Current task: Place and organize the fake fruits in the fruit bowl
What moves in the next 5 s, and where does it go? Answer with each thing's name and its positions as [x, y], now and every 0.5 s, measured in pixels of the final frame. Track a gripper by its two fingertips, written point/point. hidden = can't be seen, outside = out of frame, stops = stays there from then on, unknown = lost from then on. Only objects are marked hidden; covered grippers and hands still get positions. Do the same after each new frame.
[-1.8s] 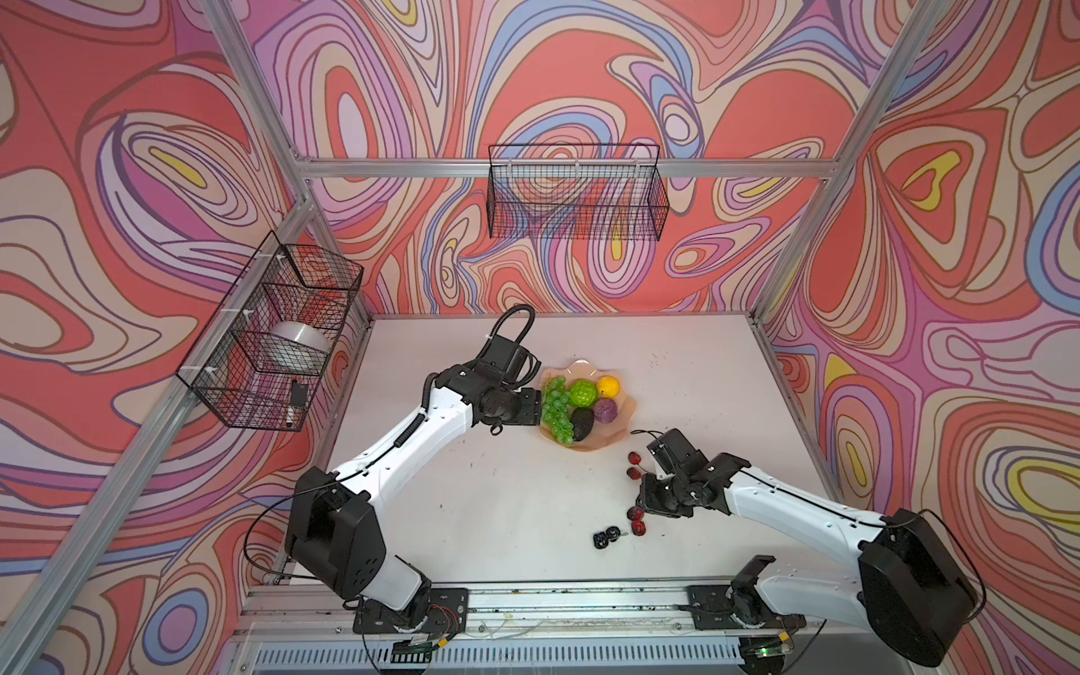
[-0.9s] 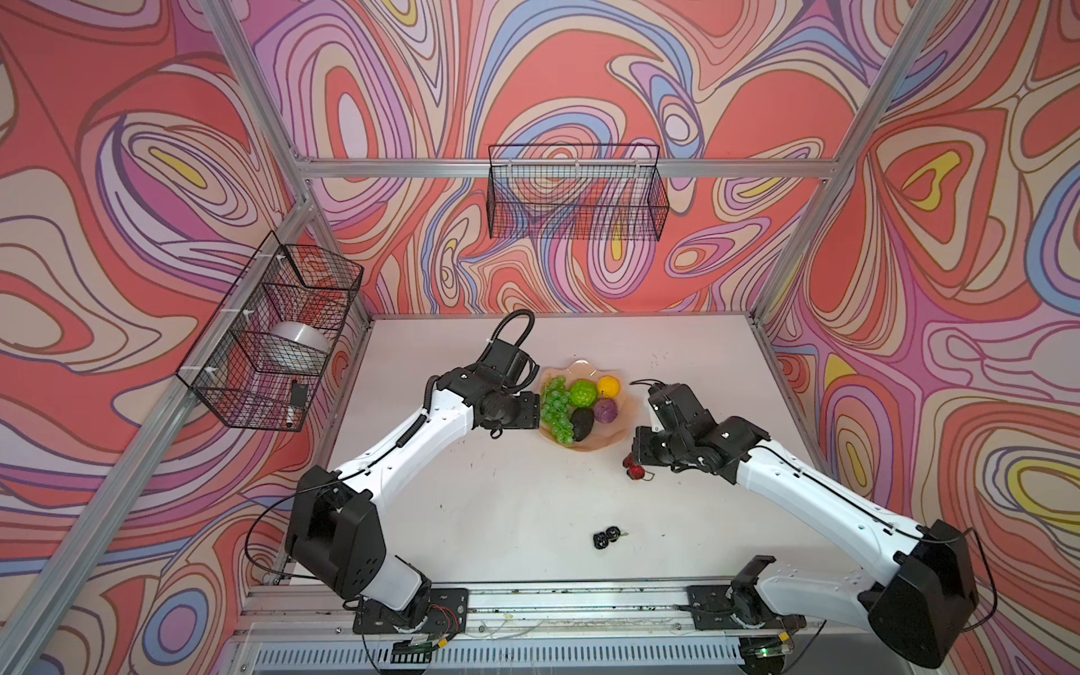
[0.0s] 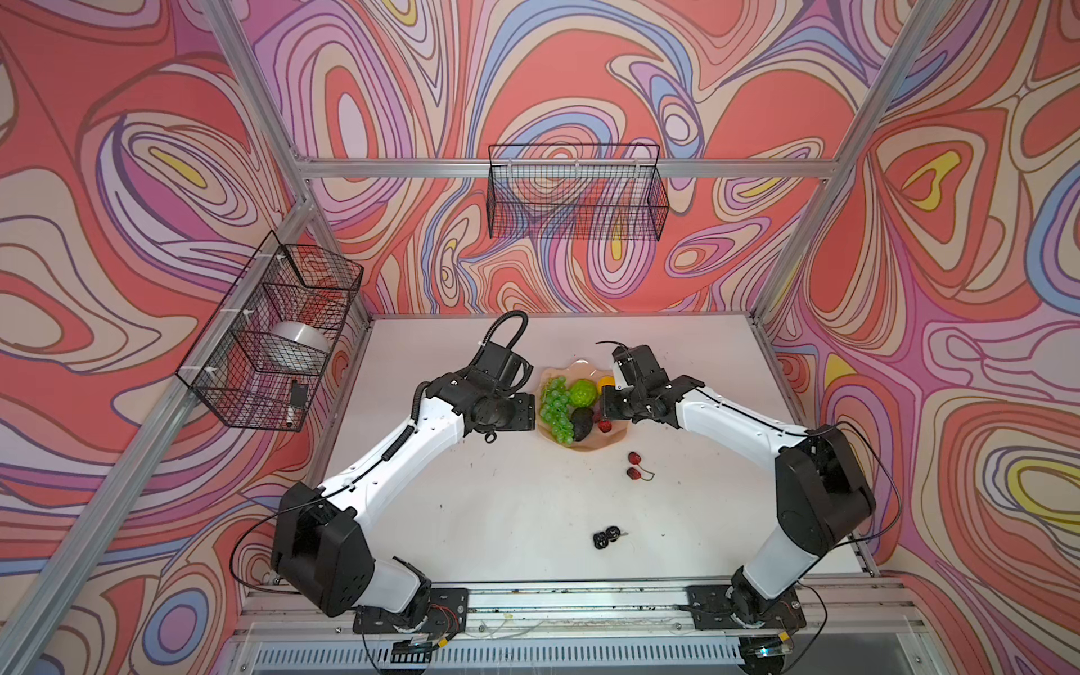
red cherry pair: [636, 466] [636, 466] [636, 466] [636, 466] [636, 466] [635, 466] [633, 462] [629, 463] [653, 452] [670, 445] [672, 444]
robot's right gripper: [601, 405]/[602, 405] [604, 417]/[605, 417] [601, 415]/[614, 415] [630, 417]/[646, 417] [653, 474]/[673, 474] [645, 475]/[663, 475] [643, 471]/[655, 472] [645, 467]/[645, 467] [651, 454]/[652, 454] [644, 403]/[645, 403] [679, 430]/[696, 435]

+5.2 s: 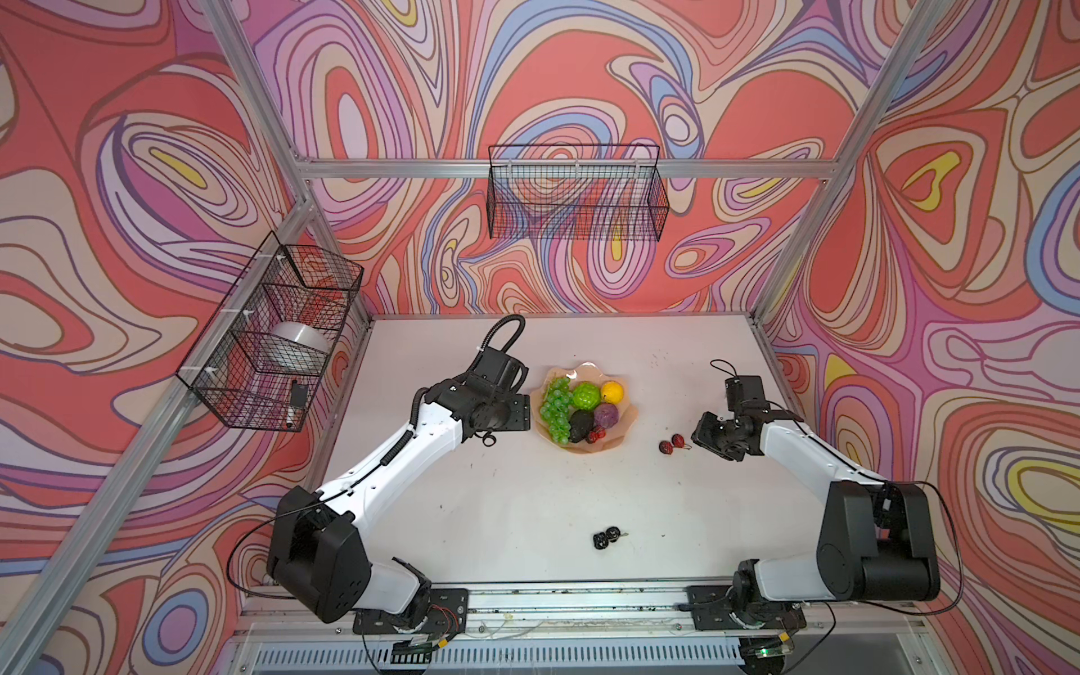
red cherry pair: [672, 444] [672, 444] [668, 445] [674, 437] [653, 409] [617, 423] [613, 430] stops
robot's left gripper: [496, 416]/[527, 415] [497, 416]/[528, 415] [498, 416]/[528, 415] [498, 416]/[528, 415] [494, 421]/[525, 419] [492, 422]/[524, 420] [492, 422]/[524, 420] [493, 422]/[524, 420] [509, 425]/[538, 424] [561, 466]/[588, 471] [616, 521]/[639, 542]
robot's right gripper: [692, 437]/[708, 445] [679, 440]/[690, 448] [680, 445]/[682, 446] [683, 439]/[684, 440] [666, 398]/[667, 399] [623, 416]/[624, 417] [619, 427]/[620, 428] [618, 419]/[622, 421] [617, 404]/[633, 409] [634, 409]/[651, 412] [637, 410]/[659, 414]

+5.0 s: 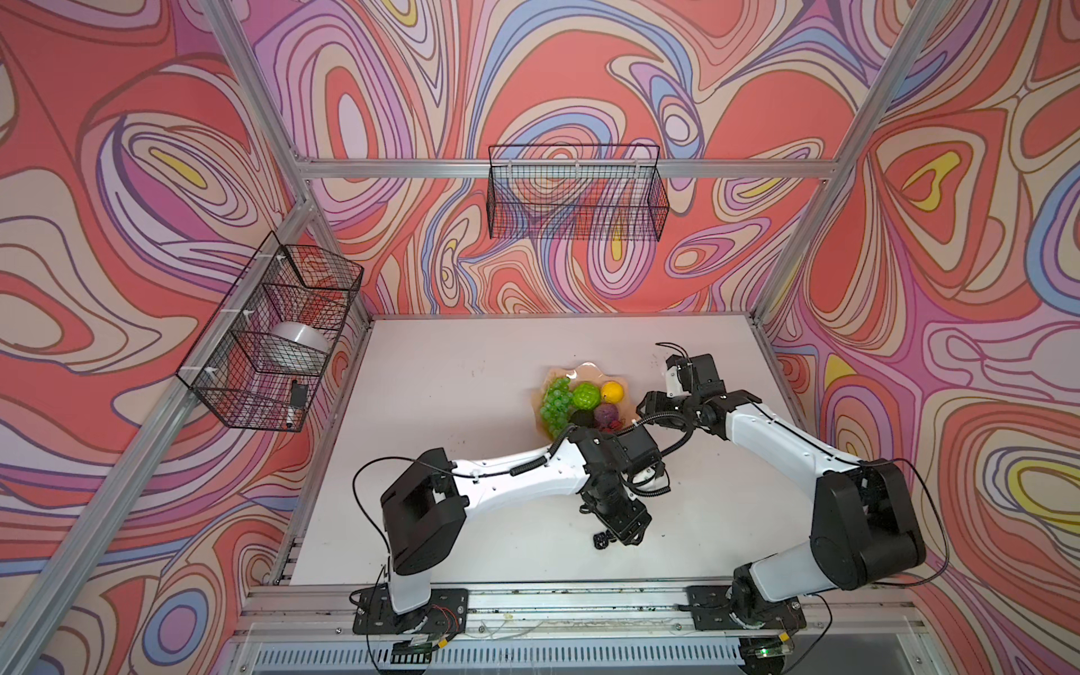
black cherry pair: [607, 537] [607, 537] [606, 537] [600, 535] [589, 511] [586, 453] [611, 400] [621, 405] [620, 407] stops
robot's left gripper: [616, 521]/[639, 542] [613, 527]/[629, 549] [616, 524]/[625, 536] [614, 528]/[615, 529] [604, 505]/[605, 506] [598, 433]/[598, 433] [620, 384]/[620, 384] [624, 393]/[624, 393] [620, 388]/[621, 388] [624, 392]/[624, 392] [617, 400]/[617, 400]

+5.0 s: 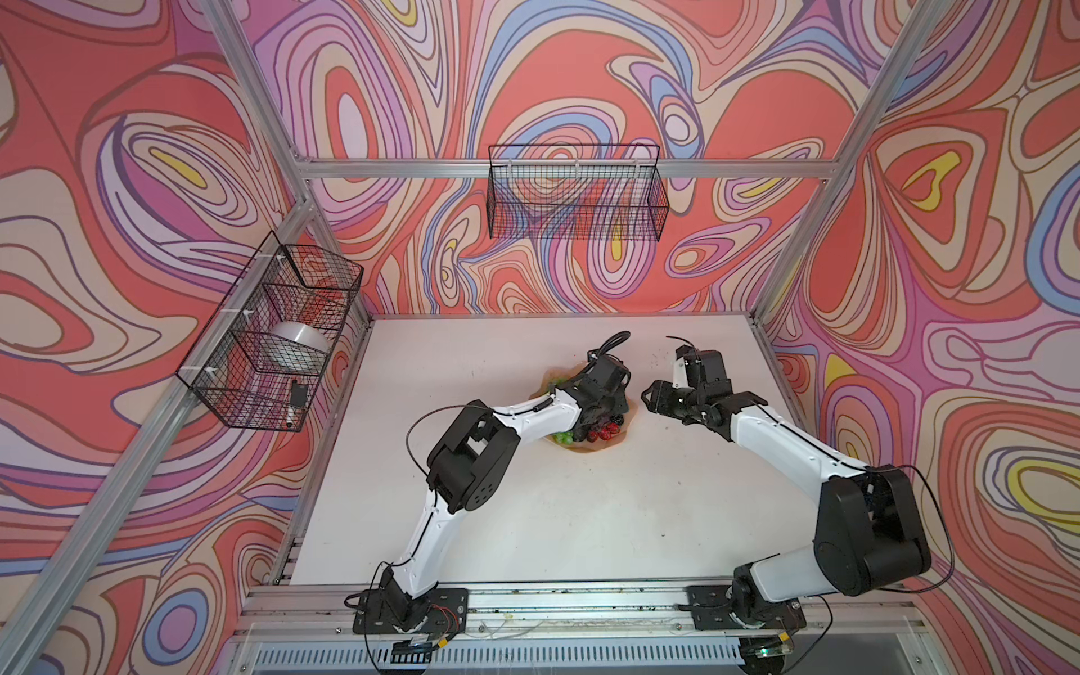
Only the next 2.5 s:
robot's left gripper: [617, 400]/[617, 400] [613, 397]/[625, 395] [593, 384]/[626, 383] [463, 376]/[506, 376] [413, 418]/[454, 417] [413, 412]/[453, 409]
robot's right gripper: [642, 396]/[660, 400] [642, 396]/[659, 401] [643, 385]/[675, 392] [660, 357]/[703, 352] [682, 406]/[723, 407] [678, 398]/[716, 400]

